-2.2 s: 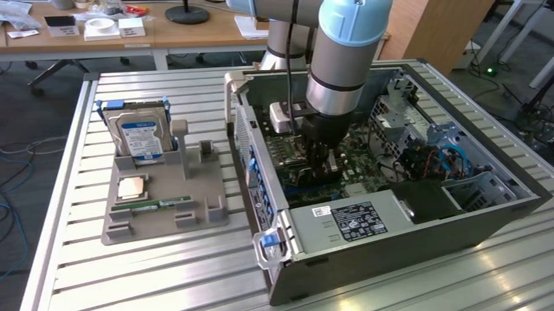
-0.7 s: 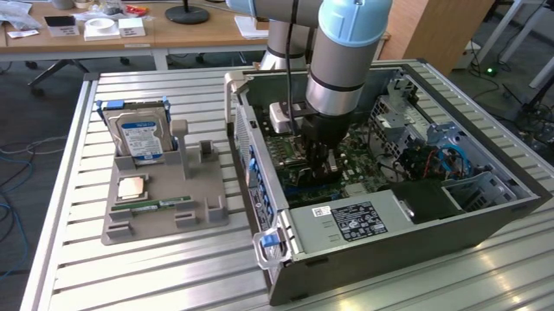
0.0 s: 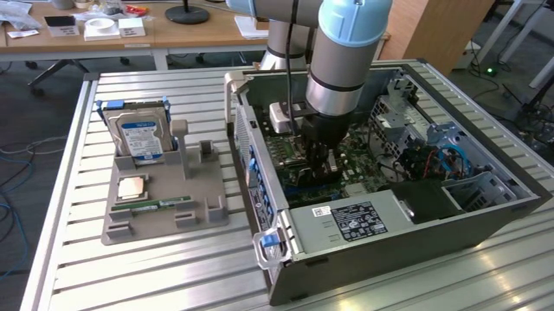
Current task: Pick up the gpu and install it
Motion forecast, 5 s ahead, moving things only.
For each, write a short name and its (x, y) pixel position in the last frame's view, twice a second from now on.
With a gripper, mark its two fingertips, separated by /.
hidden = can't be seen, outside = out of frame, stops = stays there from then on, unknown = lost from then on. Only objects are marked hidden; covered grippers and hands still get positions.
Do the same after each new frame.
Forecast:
gripper: (308, 170)/(311, 176) (308, 170)/(311, 176) (308, 170)/(311, 176) (307, 167)/(312, 179) (306, 162)/(314, 182) (305, 158)/(316, 185) (305, 158)/(316, 184) (306, 154)/(317, 180) (307, 149)/(319, 176) (309, 144)/(320, 171) (310, 139)/(322, 166)

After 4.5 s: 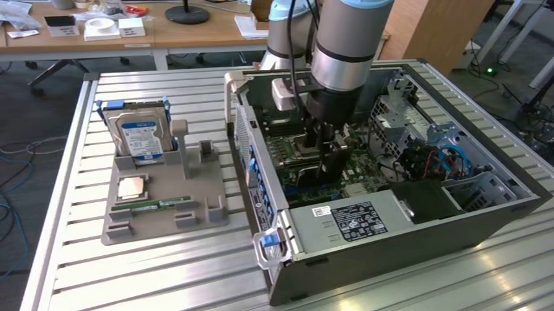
gripper: (309, 144)/(320, 171) (310, 139)/(322, 166) (312, 134)/(324, 161) (313, 130)/(326, 157) (314, 127)/(327, 154) (314, 127)/(327, 154) (314, 127)/(327, 154) (314, 127)/(327, 154) (315, 132)/(324, 151) (317, 137)/(322, 147) (318, 139)/(321, 145)

